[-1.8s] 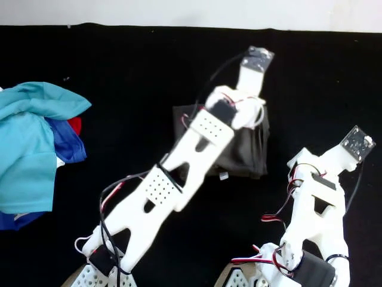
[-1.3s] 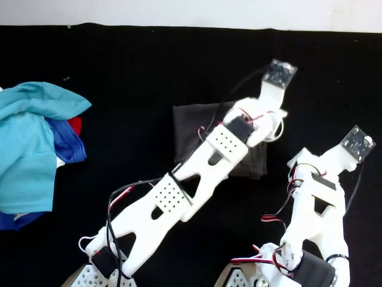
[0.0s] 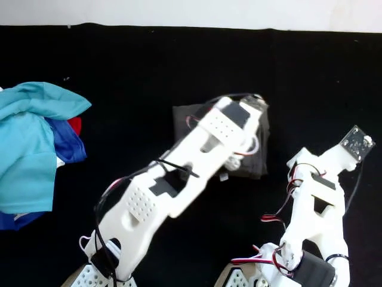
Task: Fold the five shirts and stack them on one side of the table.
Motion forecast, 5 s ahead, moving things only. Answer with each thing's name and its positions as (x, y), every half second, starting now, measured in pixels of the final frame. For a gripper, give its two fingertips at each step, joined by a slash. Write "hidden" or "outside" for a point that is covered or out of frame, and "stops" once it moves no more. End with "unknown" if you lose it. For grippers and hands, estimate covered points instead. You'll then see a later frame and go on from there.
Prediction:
dark gray folded shirt: (220, 141) (220, 141) (220, 141) (219, 139) (219, 139) (219, 139) (226, 138) (241, 126) (283, 102) (300, 92) (302, 92)
left gripper: (214, 160)/(218, 163) (223, 155)/(229, 159) (157, 138)/(163, 139) (137, 144)/(143, 145) (135, 151)/(140, 152) stops
right gripper: (306, 179)/(302, 175) (305, 173)/(300, 170) (282, 150)/(270, 148) (271, 134)/(255, 132) (264, 127)/(245, 124) (246, 141)/(239, 141) (256, 139)/(250, 138) (276, 126)/(271, 125) (316, 103)/(311, 102) (329, 95)/(324, 94) (328, 100)/(320, 98)

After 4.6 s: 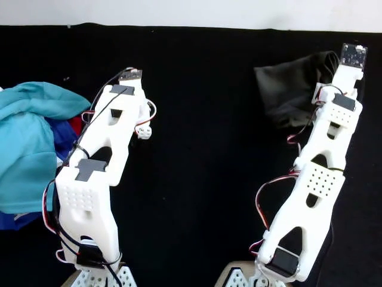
left gripper: (135, 151)/(140, 152) (135, 151)/(140, 152) (135, 151)/(140, 152) (135, 151)/(140, 152) (135, 151)/(140, 152) (87, 145)/(96, 145) (45, 157)/(63, 157) (25, 152)/(40, 152) (12, 136)/(20, 134) (5, 146)/(26, 142) (3, 149)/(12, 147)
right gripper: (331, 94)/(325, 93) (327, 101)/(319, 99) (323, 108)/(312, 106) (319, 115)/(306, 112) (253, 176)/(245, 177) (239, 188)/(233, 190) stops

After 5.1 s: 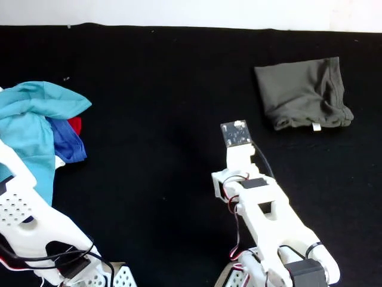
turquoise shirt: (29, 141) (47, 136) (124, 120) (159, 128) (123, 135) (117, 136) (117, 136) (117, 136) (116, 136) (115, 136) (115, 130)
left gripper: (2, 148)/(7, 147) (29, 103)/(34, 103) (133, 63)/(139, 64) (151, 70)/(156, 72) (63, 98)/(68, 97) (83, 109)/(92, 109) (130, 114)/(144, 118) (167, 120)/(183, 125) (162, 126)/(168, 128) (152, 109)/(157, 110) (137, 86)/(142, 86)
right gripper: (239, 188)/(233, 190) (239, 188)/(233, 189) (243, 186)/(237, 187) (256, 181)/(250, 180) stops

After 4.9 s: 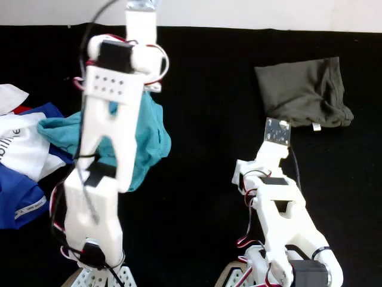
turquoise shirt: (115, 134) (116, 117) (169, 87) (173, 115) (168, 133) (167, 135) (167, 136) (167, 135) (169, 147) (170, 154) (170, 155)
left gripper: (140, 93)/(145, 94) (124, 55)/(130, 55) (187, 25)/(193, 26) (133, 82)/(138, 82) (89, 150)/(94, 150) (83, 173)/(88, 174) (82, 178)/(87, 179) stops
right gripper: (258, 181)/(252, 180) (256, 181)/(250, 180) (263, 181)/(257, 179) (271, 175)/(265, 174) (271, 151)/(262, 150) (248, 137)/(233, 137) (239, 138)/(231, 138) (245, 134)/(239, 135) (249, 171)/(244, 172) (255, 186)/(245, 189) (245, 175)/(233, 180)

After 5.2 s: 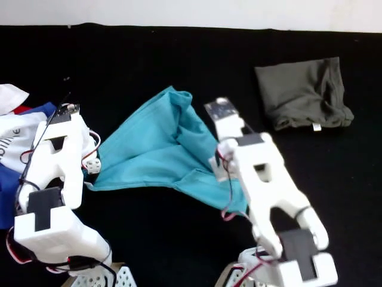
turquoise shirt: (170, 155) (172, 153) (177, 144) (177, 144) (176, 145) (174, 147) (171, 151) (171, 157) (171, 158) (171, 163) (172, 165)
right gripper: (238, 170)/(224, 175) (234, 152)/(227, 155) (251, 122)/(246, 123) (253, 138)/(244, 141) (247, 157)/(238, 161) (242, 169)/(236, 172) (241, 190)/(236, 193) (239, 212)/(233, 216) (239, 205)/(229, 212) (236, 219)/(231, 224) (237, 195)/(228, 201)

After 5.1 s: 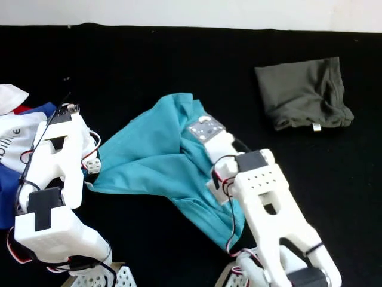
turquoise shirt: (173, 166) (180, 153) (187, 140) (187, 138) (185, 139) (183, 141) (184, 141) (184, 141) (184, 142) (183, 144) (183, 146)
left gripper: (83, 181)/(88, 182) (89, 175)/(93, 175) (94, 168)/(99, 169) (97, 171)/(102, 172) (98, 176)/(103, 177) (100, 181)/(104, 182) stops
right gripper: (237, 188)/(227, 195) (249, 157)/(241, 161) (260, 125)/(255, 128) (258, 133)/(251, 136) (253, 151)/(243, 155) (251, 161)/(239, 166) (263, 140)/(251, 143) (265, 143)/(252, 148) (260, 157)/(250, 163) (252, 177)/(246, 181) (248, 186)/(244, 189)

